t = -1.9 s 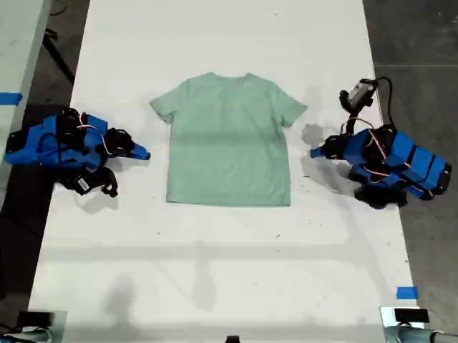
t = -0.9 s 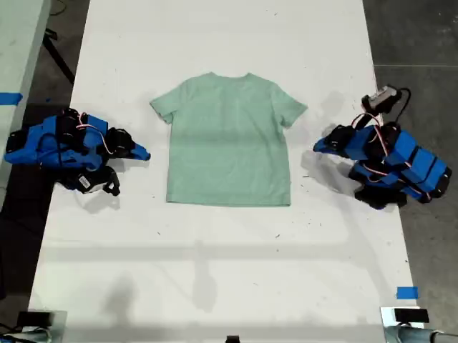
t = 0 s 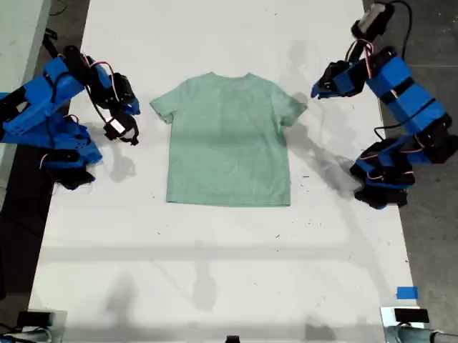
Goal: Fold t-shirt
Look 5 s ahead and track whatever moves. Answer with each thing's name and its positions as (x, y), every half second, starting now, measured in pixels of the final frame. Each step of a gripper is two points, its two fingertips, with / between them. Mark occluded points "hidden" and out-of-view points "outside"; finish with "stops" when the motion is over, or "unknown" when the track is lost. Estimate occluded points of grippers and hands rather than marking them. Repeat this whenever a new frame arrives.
robot's left gripper: (135, 113)/(136, 113) (133, 104)/(150, 101) (134, 105)/(151, 102) (137, 105)/(152, 103) (139, 104)/(154, 102) (140, 104)/(155, 102) (144, 106)/(159, 104) (159, 105)/(175, 103) (161, 101)/(176, 100) (164, 97)/(168, 97) (158, 93)/(159, 93)
robot's right gripper: (320, 95)/(316, 93) (316, 94)/(296, 91) (312, 108)/(294, 109) (310, 108)/(309, 108) (288, 84)/(288, 84) (253, 98)/(253, 98) (241, 94)/(231, 91) (268, 86)/(260, 85) (278, 96)/(270, 96) (291, 107)/(283, 105) (304, 110)/(297, 109)

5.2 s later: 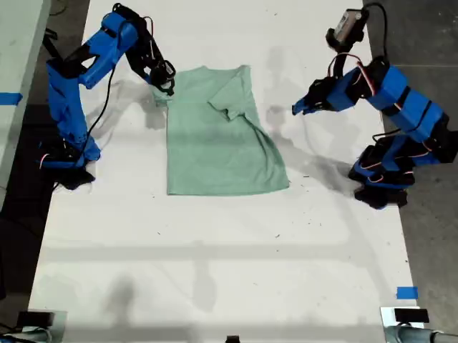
mint green t-shirt: (218, 134) (213, 133) (218, 134) (218, 134) (218, 134) (218, 134) (218, 133) (212, 132) (211, 132) (211, 132) (207, 133)
robot's left gripper: (152, 82)/(153, 82) (155, 73)/(156, 72) (214, 75)/(220, 74) (209, 65)/(225, 63) (171, 154)/(188, 158) (170, 167)/(187, 170) (169, 168)/(185, 171) (167, 169)/(183, 172) (164, 169)/(180, 172) (159, 175)/(176, 178) (165, 186)/(167, 186)
robot's right gripper: (303, 111)/(297, 110) (303, 111)/(298, 110) (307, 119)/(302, 118) (310, 133)/(301, 132) (296, 157)/(283, 157) (289, 168)/(276, 170) (279, 168)/(278, 168) (239, 170)/(238, 170) (230, 160)/(215, 164) (246, 157)/(234, 160) (254, 157)/(243, 160)

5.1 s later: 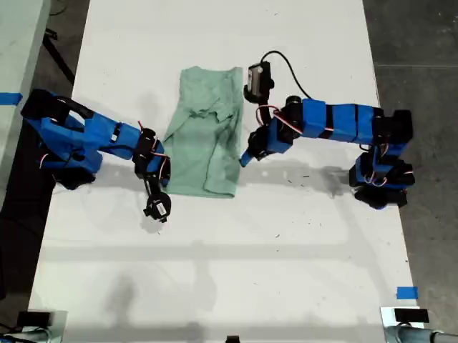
mint green t-shirt: (205, 134) (205, 134) (208, 134) (211, 134) (211, 134) (211, 134) (211, 134) (211, 134) (212, 135) (212, 145) (211, 141)
robot's left gripper: (162, 185)/(164, 185) (171, 168)/(173, 168) (203, 191)/(217, 199) (174, 161)/(193, 169) (144, 179)/(162, 182) (151, 176)/(171, 177) (176, 185)/(196, 187) (186, 191)/(204, 193) (196, 192)/(207, 193) (190, 195)/(191, 195) (184, 211)/(184, 211)
robot's right gripper: (257, 158)/(246, 160) (261, 159)/(252, 161) (262, 160)/(253, 162) (262, 160)/(253, 161) (282, 166)/(279, 167) (280, 167)/(263, 168) (255, 174)/(238, 176) (248, 182)/(232, 185) (242, 187)/(233, 188) (245, 193)/(244, 193) (240, 193)/(239, 193)

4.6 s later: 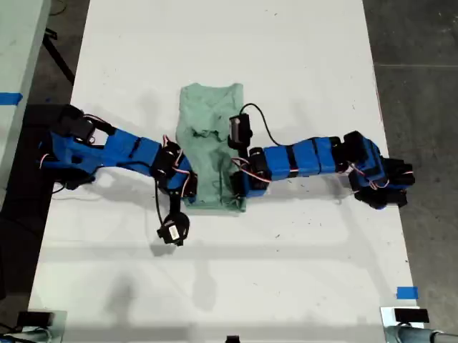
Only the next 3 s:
mint green t-shirt: (213, 147) (211, 139) (210, 132) (210, 128) (209, 126) (208, 123) (208, 121)
robot's left gripper: (187, 204)/(188, 205) (186, 204)/(186, 204) (191, 134)/(192, 134) (191, 123)/(193, 123) (167, 78)/(187, 65) (152, 102)/(157, 98) (147, 140)/(147, 140)
robot's right gripper: (245, 198)/(244, 198) (238, 184)/(237, 184) (234, 124)/(234, 124) (231, 114)/(231, 114) (232, 86)/(213, 80) (261, 100)/(258, 100) (302, 141)/(302, 141)

